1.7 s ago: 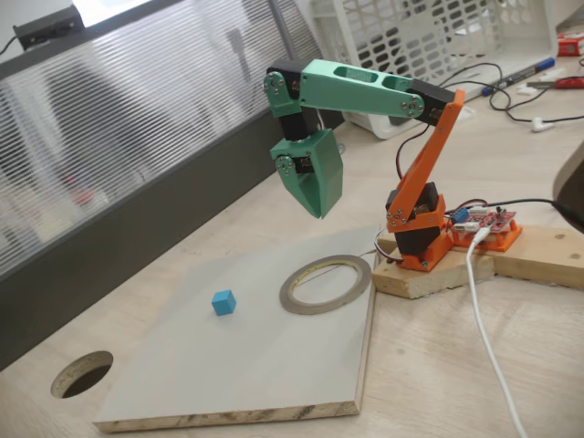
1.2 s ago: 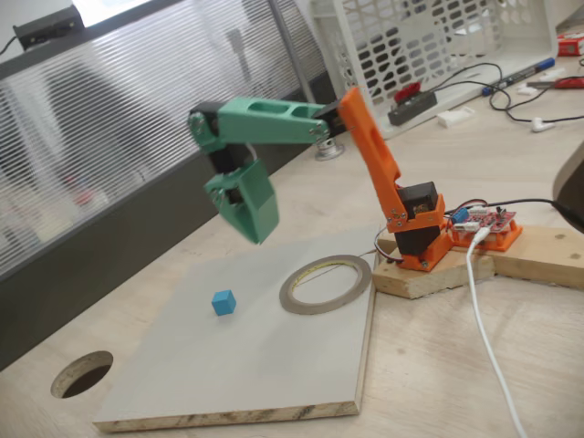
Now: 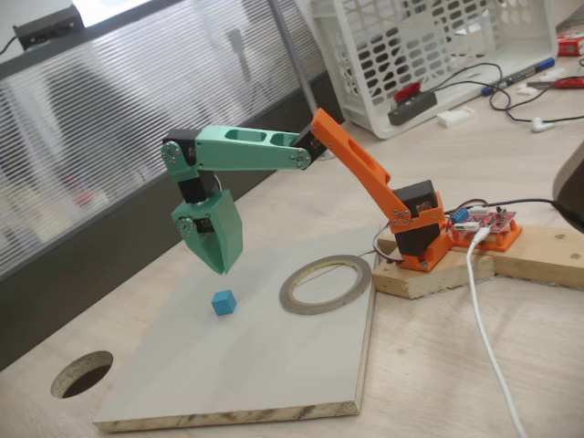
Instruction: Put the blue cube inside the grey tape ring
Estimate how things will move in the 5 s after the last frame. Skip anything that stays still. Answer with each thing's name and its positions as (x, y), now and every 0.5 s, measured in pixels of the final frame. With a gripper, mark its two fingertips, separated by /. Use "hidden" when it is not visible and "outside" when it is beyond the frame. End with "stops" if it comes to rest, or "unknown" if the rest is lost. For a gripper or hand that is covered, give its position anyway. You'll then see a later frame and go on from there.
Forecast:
blue cube: (224, 303) (224, 303) (224, 303) (224, 303) (224, 303) (224, 303) (224, 303) (225, 302) (227, 301) (218, 284) (217, 262)
gripper: (241, 287)/(243, 284) (246, 284)/(275, 246) (243, 279)/(283, 224) (259, 302)/(293, 241) (244, 310)/(283, 252) (245, 311)/(283, 253) (251, 315)/(283, 264) (233, 316)/(244, 302) (230, 314)/(235, 307) (208, 285)/(215, 279) (205, 279)/(212, 273)

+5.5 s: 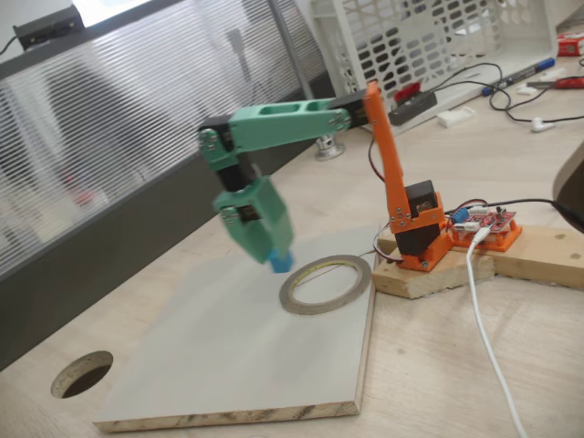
blue cube: (280, 260) (300, 265) (319, 271) (323, 272) (323, 272) (318, 273) (309, 274) stops
gripper: (293, 272)/(297, 265) (333, 284)/(337, 277) (326, 286)/(330, 279) (326, 286)/(330, 279) (326, 286)/(330, 279) (327, 287)/(336, 272) (340, 277)/(358, 242) (322, 267)/(342, 238) (331, 250)/(331, 249) (357, 242)/(357, 242) (357, 242)/(357, 242)

